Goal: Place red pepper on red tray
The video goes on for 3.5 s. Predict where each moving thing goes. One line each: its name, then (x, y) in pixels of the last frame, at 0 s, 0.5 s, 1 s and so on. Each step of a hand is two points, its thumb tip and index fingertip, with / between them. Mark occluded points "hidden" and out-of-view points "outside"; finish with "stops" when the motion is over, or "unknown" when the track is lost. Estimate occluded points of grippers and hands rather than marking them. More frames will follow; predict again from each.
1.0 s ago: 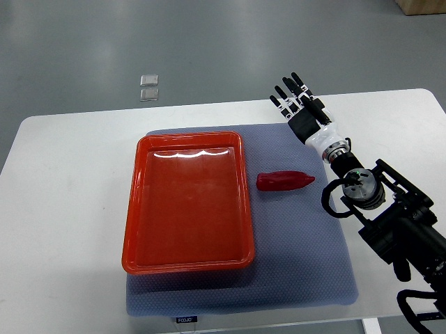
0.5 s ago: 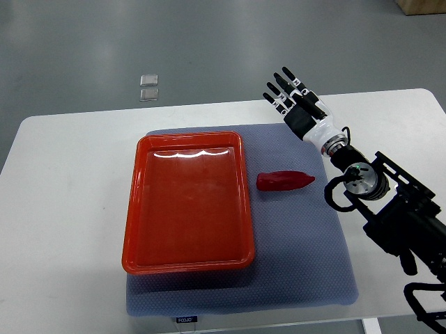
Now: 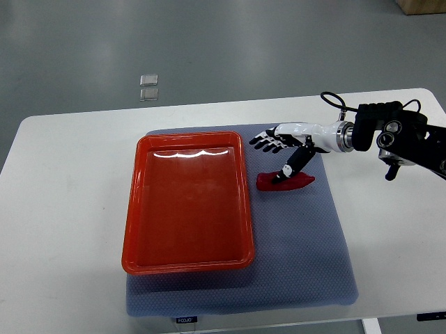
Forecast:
red pepper: (284, 180) (284, 180) (285, 174) (287, 168) (251, 156) (197, 176) (185, 196) (179, 194)
black and white robot hand: (274, 181)/(254, 147) (288, 193)/(268, 158) (290, 185)/(272, 157) (291, 177)/(275, 157) (257, 165)/(241, 148) (203, 185)/(187, 170) (190, 192)/(177, 170) (186, 155)/(176, 115)

